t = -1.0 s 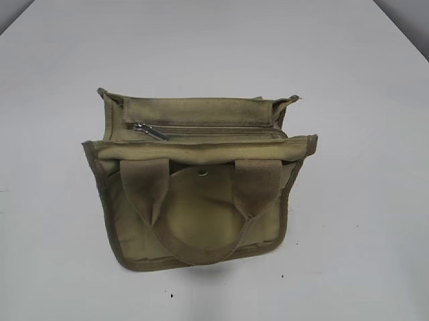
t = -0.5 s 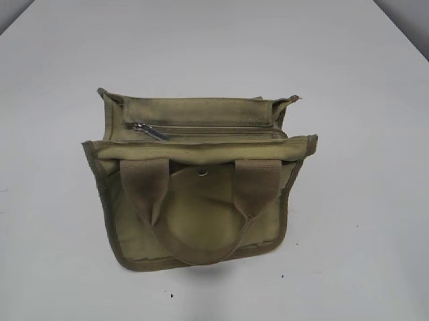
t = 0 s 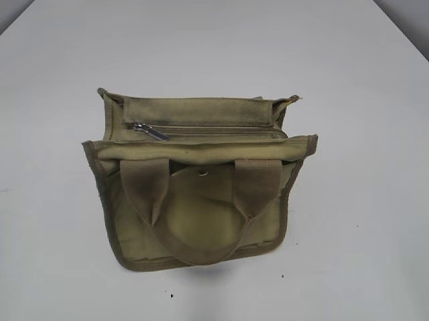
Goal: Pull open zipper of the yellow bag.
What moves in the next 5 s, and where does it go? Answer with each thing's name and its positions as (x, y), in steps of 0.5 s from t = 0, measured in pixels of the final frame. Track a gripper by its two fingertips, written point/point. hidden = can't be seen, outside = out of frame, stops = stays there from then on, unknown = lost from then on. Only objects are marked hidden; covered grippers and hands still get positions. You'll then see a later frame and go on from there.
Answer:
yellow canvas bag: (198, 179) (198, 179) (198, 179) (198, 179) (200, 179) (202, 180) (205, 180) (206, 181) (206, 181) (210, 181) (210, 181)
robot's left gripper: outside outside outside (24, 117)/(40, 96) (116, 114)/(134, 97) (153, 112)/(161, 104) (162, 106)/(163, 105) (162, 108)/(163, 107) stops
robot's right gripper: outside outside outside outside (414, 91)/outside (257, 83)/(276, 62) (150, 107)/(166, 84) (153, 137)/(166, 117) (169, 142)/(169, 141) (243, 131)/(243, 131) (321, 132)/(321, 132)

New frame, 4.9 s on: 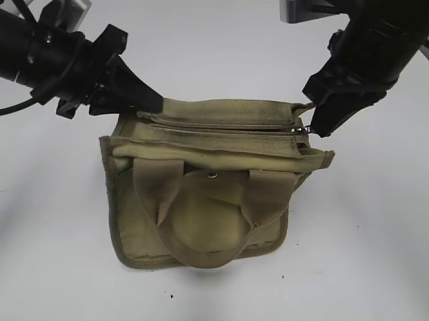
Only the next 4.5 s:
yellow canvas bag: (210, 181) (209, 182) (206, 181) (202, 179) stops
robot's left gripper: (163, 111)/(164, 110) (163, 111)/(164, 111) (151, 98)/(157, 93) (71, 59)/(93, 52) outside outside stops
robot's right gripper: (317, 133)/(317, 132) (332, 130)/(332, 130) (340, 103)/(367, 92) (413, 163)/outside outside outside stops

